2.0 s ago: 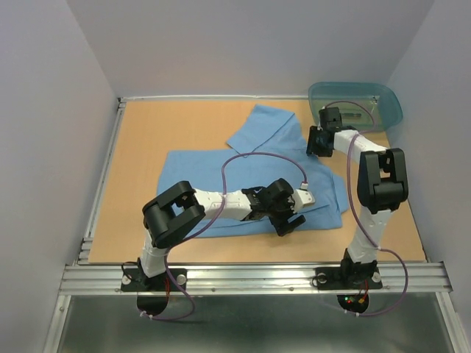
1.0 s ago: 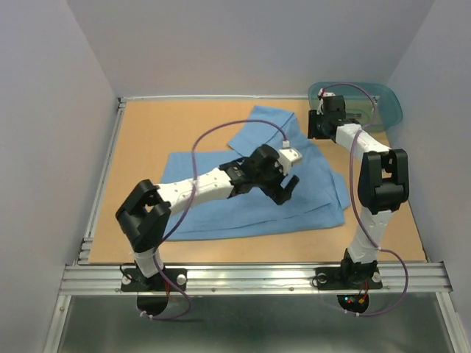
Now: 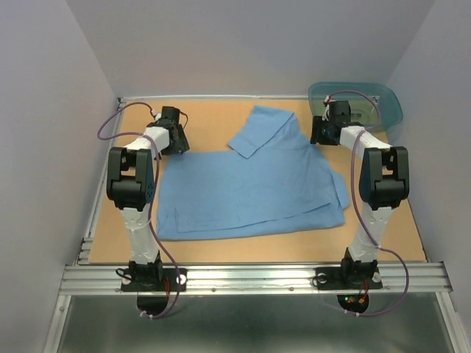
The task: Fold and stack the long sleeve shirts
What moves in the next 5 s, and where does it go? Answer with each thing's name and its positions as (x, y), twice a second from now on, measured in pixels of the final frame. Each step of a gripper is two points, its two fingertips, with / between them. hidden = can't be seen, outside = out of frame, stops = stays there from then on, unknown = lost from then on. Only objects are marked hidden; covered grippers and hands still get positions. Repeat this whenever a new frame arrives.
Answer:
light blue long sleeve shirt: (252, 186) (251, 186) (247, 185) (246, 185) (245, 185) (244, 186) (244, 187) (243, 187) (243, 185) (242, 189) (243, 192)
robot's left gripper: (162, 158)/(181, 152) (164, 158)/(180, 153) (168, 157)/(175, 155) (171, 156)/(173, 155) (170, 156)/(173, 155) (168, 159)/(171, 158) (168, 162)/(168, 161) (166, 162)/(166, 162) (162, 159)/(162, 159) (160, 171)/(160, 171) (161, 176)/(161, 176)
robot's right gripper: (311, 141)/(323, 142) (310, 142)/(321, 143) (308, 143)/(319, 144) (301, 139)/(310, 139) (294, 138)/(302, 138) (292, 142)/(300, 140) (295, 140)/(296, 140) (296, 140)/(296, 140) (298, 130)/(298, 130) (300, 150)/(300, 150) (304, 143)/(304, 143)

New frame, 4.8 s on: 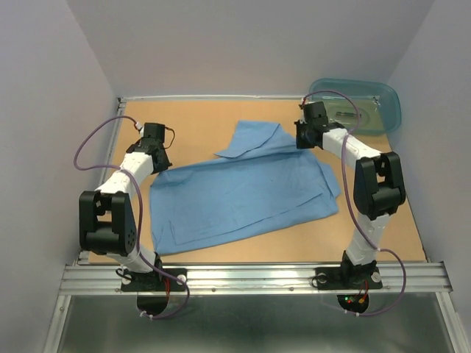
light blue long sleeve shirt: (242, 190) (245, 194) (249, 197) (253, 199) (253, 199) (253, 199) (253, 199) (252, 195) stops
robot's left gripper: (160, 169)/(160, 169) (162, 180)/(162, 180) (167, 184)/(167, 184) (158, 190)/(175, 184) (170, 184)/(186, 177) (177, 189)/(191, 182) (177, 188)/(192, 180) (177, 181)/(193, 174) stops
robot's right gripper: (302, 145)/(302, 145) (306, 154)/(306, 154) (311, 155)/(311, 155) (315, 169)/(322, 170) (307, 153)/(319, 157) (293, 150)/(302, 154) (253, 170)/(263, 167) (244, 187)/(253, 175) (248, 185)/(254, 174) (252, 179)/(252, 178) (236, 182)/(236, 182)

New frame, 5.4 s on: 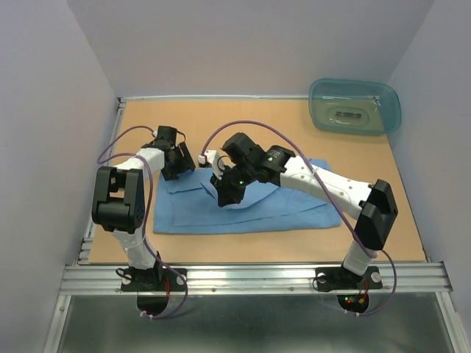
light blue long sleeve shirt: (249, 199) (249, 199) (248, 201) (247, 203) (247, 199) (247, 191) (247, 190) (247, 190) (248, 187) (252, 182) (252, 182)
robot's left gripper: (177, 177)/(193, 170) (179, 166)/(194, 158) (174, 155)/(190, 147) (174, 165)/(190, 157) (181, 170)/(197, 164) (182, 152)/(198, 146) (206, 180)/(229, 182) (226, 215)/(246, 223) (228, 219)/(247, 228) (228, 226)/(247, 236) (231, 236)/(244, 244)
robot's right gripper: (219, 205)/(219, 205) (219, 219)/(219, 219) (229, 238)/(228, 228) (294, 152)/(304, 153) (310, 159)/(315, 162) (314, 151)/(318, 153) (314, 131)/(329, 139) (305, 153)/(319, 159) (308, 172)/(316, 177) (313, 152)/(323, 158) (314, 138)/(329, 146)

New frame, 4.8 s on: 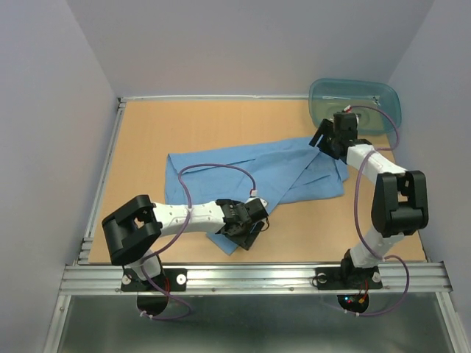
robot's left gripper: (231, 235)/(246, 245) (239, 240)/(239, 240) (268, 226)/(268, 226) (303, 221)/(303, 221) (299, 192)/(299, 192) (244, 155)/(244, 155) (219, 161)/(219, 161) (205, 174)/(218, 167) (198, 169)/(212, 164) (202, 172)/(206, 170) (206, 166)/(206, 166)
robot's right gripper: (313, 143)/(327, 151) (313, 147)/(328, 155) (317, 142)/(332, 150) (305, 131)/(320, 135) (312, 130)/(328, 135) (315, 132)/(331, 137) (310, 139)/(325, 144) (306, 143)/(322, 148) (304, 145)/(320, 149) stops

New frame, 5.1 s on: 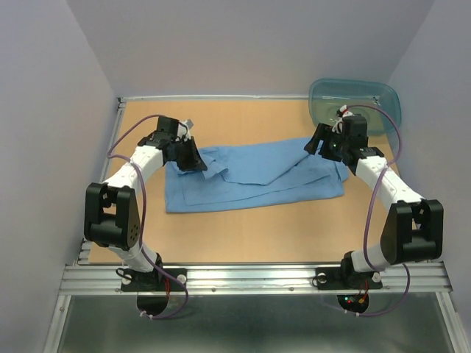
light blue long sleeve shirt: (255, 176) (255, 176) (255, 176) (255, 176) (255, 176) (255, 176) (255, 176) (254, 177) (251, 178) (250, 178) (233, 171)
robot's left gripper: (207, 168)/(207, 168) (209, 172)/(209, 172) (199, 183)/(199, 182) (176, 182)/(192, 176) (199, 158)/(211, 155) (202, 177)/(211, 172) (202, 178)/(211, 173) (200, 180)/(209, 175) (183, 148)/(200, 143) (180, 166)/(194, 160) (175, 195)/(187, 185)
robot's right gripper: (305, 148)/(320, 152) (305, 150)/(321, 154) (305, 150)/(321, 155) (301, 152)/(317, 156) (246, 159)/(258, 162) (268, 169)/(276, 176) (286, 145)/(293, 153) (293, 148)/(301, 157) (292, 157)/(304, 163) (281, 185)/(291, 187) (264, 152)/(274, 152)

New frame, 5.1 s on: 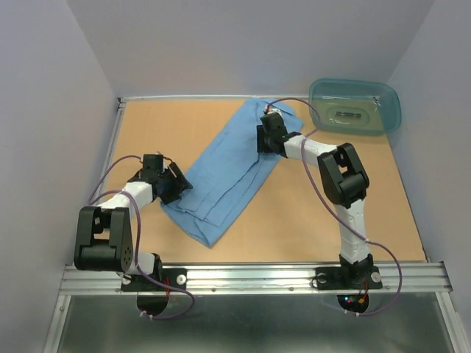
light blue long sleeve shirt: (230, 171) (249, 169) (248, 169) (252, 169) (262, 170) (266, 171) (266, 171) (266, 171) (263, 168) (261, 165) (261, 165)
robot's left gripper: (180, 197)/(192, 187) (220, 194)/(235, 189) (216, 190)/(229, 186) (221, 208)/(233, 203) (253, 211)/(265, 208) (234, 149)/(244, 144) (235, 157)/(244, 152) (230, 174)/(245, 172) (232, 191)/(245, 192) (218, 182)/(238, 182) (213, 218)/(232, 216)
robot's right gripper: (261, 146)/(271, 146) (263, 128)/(279, 126) (246, 156)/(258, 157) (260, 181)/(271, 185) (283, 165)/(295, 170) (281, 169)/(293, 173) (280, 174)/(292, 178) (284, 193)/(293, 194) (281, 201)/(288, 201) (277, 188)/(295, 190) (290, 213)/(308, 218)

